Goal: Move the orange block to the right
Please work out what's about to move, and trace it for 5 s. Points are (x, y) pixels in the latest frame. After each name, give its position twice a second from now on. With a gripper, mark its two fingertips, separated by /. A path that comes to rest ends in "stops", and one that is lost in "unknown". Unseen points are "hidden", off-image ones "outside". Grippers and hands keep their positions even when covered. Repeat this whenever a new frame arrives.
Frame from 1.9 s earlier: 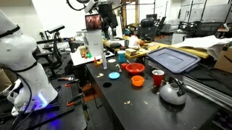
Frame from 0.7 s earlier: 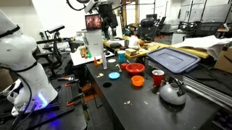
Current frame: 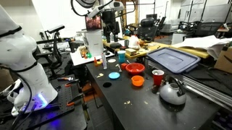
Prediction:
gripper: (116, 42)/(109, 42) (117, 46)/(111, 44) (116, 48)/(110, 46) (118, 50)/(111, 49) (119, 54)/(111, 53) (125, 59)/(116, 59) (124, 58)/(116, 59) (123, 58)/(115, 60) (125, 62)/(117, 64) (127, 63)/(121, 66) (129, 65)/(124, 67)

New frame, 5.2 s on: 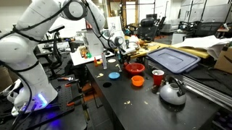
orange block: (126, 66) (126, 64) (124, 60) (123, 55) (126, 52) (129, 55) (130, 59) (133, 64) (136, 70) (137, 77) (138, 85)
gripper: (128, 65)/(124, 67) (128, 64)/(124, 66) (126, 60)/(122, 61) (125, 56)/(121, 56) (129, 53)/(124, 53) (133, 54)/(128, 54) (134, 62)/(129, 61) (134, 67)/(130, 65) (137, 71)/(134, 69) (137, 78)/(136, 75) (137, 87)/(137, 83)

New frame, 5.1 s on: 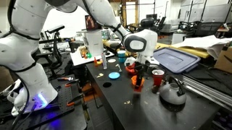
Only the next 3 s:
orange block: (138, 87) (140, 90) (143, 92) stops
gripper: (137, 89)/(137, 85) (139, 92)/(140, 88) (142, 94)/(144, 88) (144, 85)/(145, 77) (140, 67)/(140, 62) (128, 53)/(127, 49) (114, 44)/(111, 41)

